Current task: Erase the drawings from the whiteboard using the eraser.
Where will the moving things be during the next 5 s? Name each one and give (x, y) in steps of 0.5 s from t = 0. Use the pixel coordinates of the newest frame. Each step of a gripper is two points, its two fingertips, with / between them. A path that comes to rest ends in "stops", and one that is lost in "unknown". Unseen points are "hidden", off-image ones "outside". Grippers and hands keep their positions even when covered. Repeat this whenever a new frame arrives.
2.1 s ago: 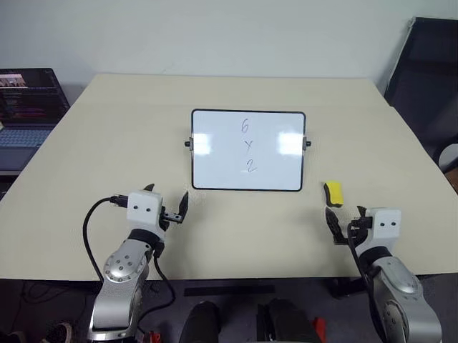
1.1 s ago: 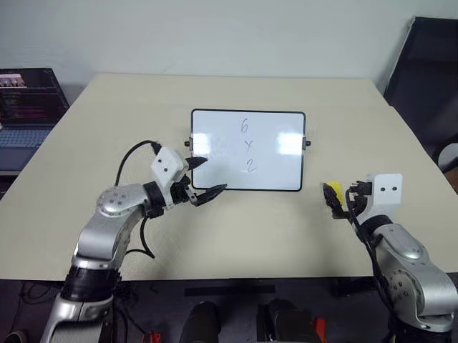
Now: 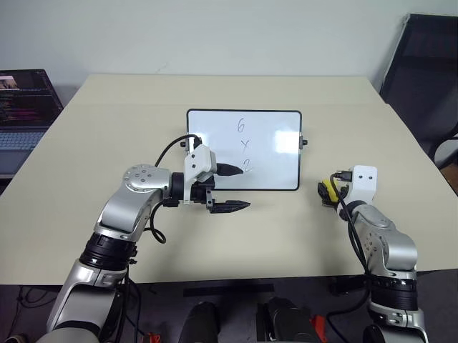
yellow and black eraser: (331, 192) (331, 192) (330, 194) (292, 146) (252, 123) (245, 120) (243, 123) (244, 128) (244, 133) (249, 122) (247, 128)
left gripper: (244, 171)/(250, 204) (243, 174)/(250, 207) (228, 170)/(242, 197) (199, 150)/(222, 171) (189, 142)/(212, 161) (194, 145)/(217, 164) (199, 146)/(222, 166) (202, 147)/(225, 167) (205, 148)/(227, 168) (207, 147)/(229, 168) (202, 149)/(224, 170)
right gripper: (319, 184)/(343, 182) (321, 184)/(339, 183) (320, 188)/(338, 186) (278, 144)/(295, 138) (241, 124)/(255, 115) (236, 122)/(250, 113) (235, 126)/(248, 116) (236, 131)/(249, 121) (236, 136)/(249, 127) (241, 125)/(254, 116) (236, 130)/(252, 121)

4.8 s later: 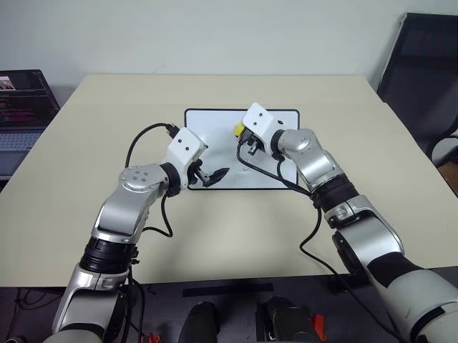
yellow and black eraser: (243, 131) (254, 130) (268, 153) (269, 159) (252, 143) (248, 154) (252, 147) (256, 138) (269, 151) (278, 191) (265, 175)
left gripper: (208, 146)/(230, 168) (195, 151)/(217, 171) (187, 151)/(210, 171) (184, 153)/(207, 173) (186, 158)/(209, 179) (193, 164)/(214, 186) (196, 167)/(216, 189) (197, 168)/(217, 191) (191, 171)/(211, 192) (185, 174)/(205, 195) (189, 175)/(209, 196)
right gripper: (235, 134)/(248, 125) (239, 129)/(257, 122) (252, 151)/(271, 145) (253, 158)/(271, 151) (240, 145)/(255, 135) (240, 158)/(250, 146) (245, 151)/(255, 139) (247, 142)/(259, 131) (254, 152)/(271, 144) (262, 190)/(279, 183) (253, 176)/(266, 167)

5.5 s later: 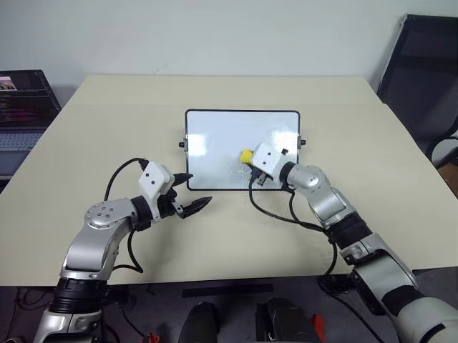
yellow and black eraser: (251, 159) (255, 139) (253, 165) (258, 138) (253, 167) (254, 173) (257, 169) (262, 177) (296, 171) (324, 185) (331, 189)
left gripper: (193, 175)/(213, 197) (193, 175)/(213, 197) (195, 176)/(214, 198) (196, 175)/(215, 198) (196, 175)/(215, 198) (196, 175)/(215, 197) (197, 175)/(215, 197) (201, 173)/(219, 196) (220, 168)/(236, 194) (262, 177)/(268, 209) (271, 178)/(275, 211)
right gripper: (244, 163)/(253, 151) (248, 144)/(256, 131) (247, 170)/(252, 157) (251, 143)/(256, 127) (247, 172)/(249, 158) (249, 178)/(251, 165) (252, 175)/(255, 160) (255, 181)/(259, 169) (283, 168)/(301, 162) (312, 178)/(329, 175) (319, 182)/(342, 178)

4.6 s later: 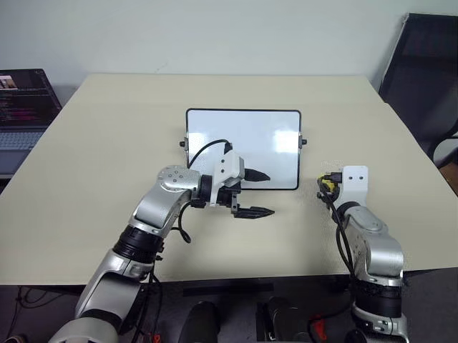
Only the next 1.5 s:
left gripper: (270, 179)/(275, 212) (271, 178)/(276, 211) (202, 157)/(228, 173) (151, 186)/(185, 191)
right gripper: (318, 180)/(335, 178) (320, 182)/(344, 179) (308, 174)/(341, 167) (313, 192)/(346, 188)

